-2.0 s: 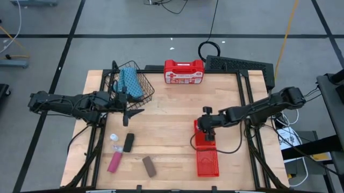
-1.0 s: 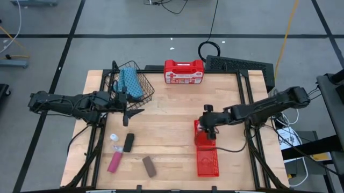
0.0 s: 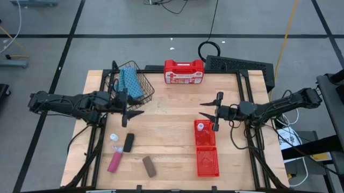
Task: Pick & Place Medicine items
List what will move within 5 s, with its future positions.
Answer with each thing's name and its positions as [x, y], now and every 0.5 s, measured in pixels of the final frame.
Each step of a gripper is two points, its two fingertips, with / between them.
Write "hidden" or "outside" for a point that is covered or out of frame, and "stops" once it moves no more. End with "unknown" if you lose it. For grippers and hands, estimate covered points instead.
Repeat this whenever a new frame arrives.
small white-capped bottle: [118, 148] [118, 148] hidden hidden hidden hidden [157, 132] [164, 123] [173, 122] [180, 120] [182, 118]
pink bandage roll: [114, 162] [114, 162] [114, 162] [113, 162] [110, 158] [109, 156] stops
robot's left gripper: [144, 104]/[144, 112] [128, 132]/[128, 141] [117, 139]/[116, 148] [116, 144]/[114, 152] [118, 143]/[116, 151] [122, 147]/[121, 152] [149, 135]/[149, 141] [165, 120]/[166, 125] [174, 120]/[175, 125] [180, 119]/[181, 123] [182, 119]/[182, 124]
robot's right gripper: [199, 112]/[200, 105] [198, 109]/[199, 102] [198, 106]/[199, 100] [198, 106]/[199, 100] [198, 106]/[199, 100] [198, 106]/[199, 100] [198, 106]/[199, 100] [198, 106]/[199, 100] [189, 109]/[191, 103] [179, 121]/[180, 111] [180, 120]/[180, 114]

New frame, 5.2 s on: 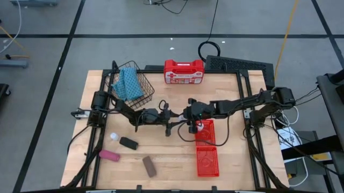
small white-capped bottle: [182, 118] [192, 114] [198, 120] [204, 125] [207, 128] stops
robot's left gripper: [182, 118]/[182, 124] [181, 117]/[182, 126] [181, 117]/[182, 126] [181, 117]/[182, 126] [181, 117]/[182, 126] [181, 117]/[182, 126] [181, 117]/[182, 126] [169, 113]/[170, 122] [120, 126]/[127, 130] [110, 132]/[119, 135] [109, 133]/[118, 135]
robot's right gripper: [180, 119]/[180, 115] [190, 116]/[190, 112] [208, 127]/[208, 122] [207, 129]/[207, 125] [206, 129]/[206, 125] [206, 129]/[206, 125] [206, 131]/[206, 123] [205, 121]/[205, 113] [202, 114]/[203, 106] stops

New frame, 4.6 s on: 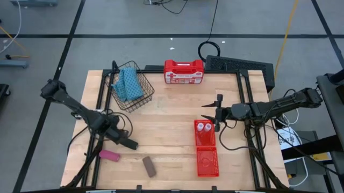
small white-capped bottle: hidden hidden hidden hidden hidden hidden hidden [154, 121] [160, 124] [167, 127] [171, 129]
robot's left gripper: [109, 134]/[118, 136] [109, 133]/[119, 135] [110, 135]/[115, 136] [111, 131]/[119, 133] [114, 130]/[119, 131] [123, 124]/[128, 128] [142, 122]/[144, 125] [151, 117]/[153, 121] [163, 122]/[164, 126] [170, 126]/[170, 130] [169, 123]/[170, 131]

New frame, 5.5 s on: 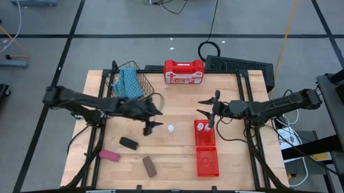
small white-capped bottle: [171, 129] [171, 129] [171, 129] [171, 129] [171, 129] hidden hidden hidden [204, 136] stops
robot's left gripper: [164, 114]/[164, 124] [151, 102]/[152, 111] stops
robot's right gripper: [196, 109]/[198, 103] [178, 119]/[178, 111] [171, 130]/[170, 119] [169, 134]/[168, 125] [170, 131]/[169, 124] [170, 130]/[170, 125] [187, 129]/[187, 124] [203, 135]/[203, 130] [204, 138]/[204, 133] [204, 141]/[204, 135] [205, 138]/[204, 130]

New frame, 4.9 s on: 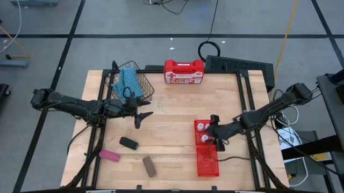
pink bandage roll: [109, 155] [109, 155] [109, 155] [109, 156] [109, 158] hidden hidden [174, 134] [179, 132] [179, 132] [189, 133]
robot's left gripper: [151, 103]/[154, 112] [152, 103]/[154, 111] [142, 127]/[140, 137] [113, 146]/[113, 156] [108, 151]/[107, 161] [123, 152]/[122, 155] [163, 134]/[163, 139] [180, 131]/[180, 135] [183, 131]/[183, 135] [183, 131]/[183, 135] [182, 134]/[182, 140]
robot's right gripper: [205, 140]/[204, 132] [204, 124]/[204, 115] [202, 124]/[203, 116] [201, 121]/[202, 113] [199, 124]/[200, 117] [193, 130]/[193, 123] [192, 131]/[192, 125] [189, 132]/[189, 126] [181, 137]/[180, 125] [176, 136]/[176, 128] [183, 133]/[183, 130]

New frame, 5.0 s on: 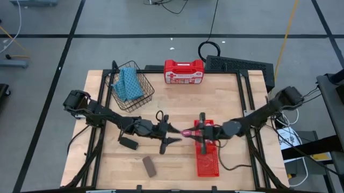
pink bandage roll: [189, 133] [203, 153] [208, 164] [208, 165] [209, 166] [209, 167] [207, 166] [207, 164] stops
robot's left gripper: [182, 134]/[182, 140] [182, 133]/[181, 141] [182, 132]/[182, 138] [182, 132]/[182, 138] [182, 132]/[182, 138] [182, 132]/[182, 138] [182, 132]/[182, 138] [182, 132]/[182, 138] [182, 132]/[182, 138] [182, 132]/[182, 138] [165, 130]/[165, 136]
robot's right gripper: [183, 133]/[183, 130] [202, 154]/[201, 151] [204, 158]/[204, 156] [204, 164]/[204, 161] [205, 167]/[205, 163] [204, 167]/[204, 164] [202, 167]/[202, 163] [201, 167]/[201, 159] [200, 167]/[200, 157] [196, 156]/[197, 145] [188, 148]/[189, 138]

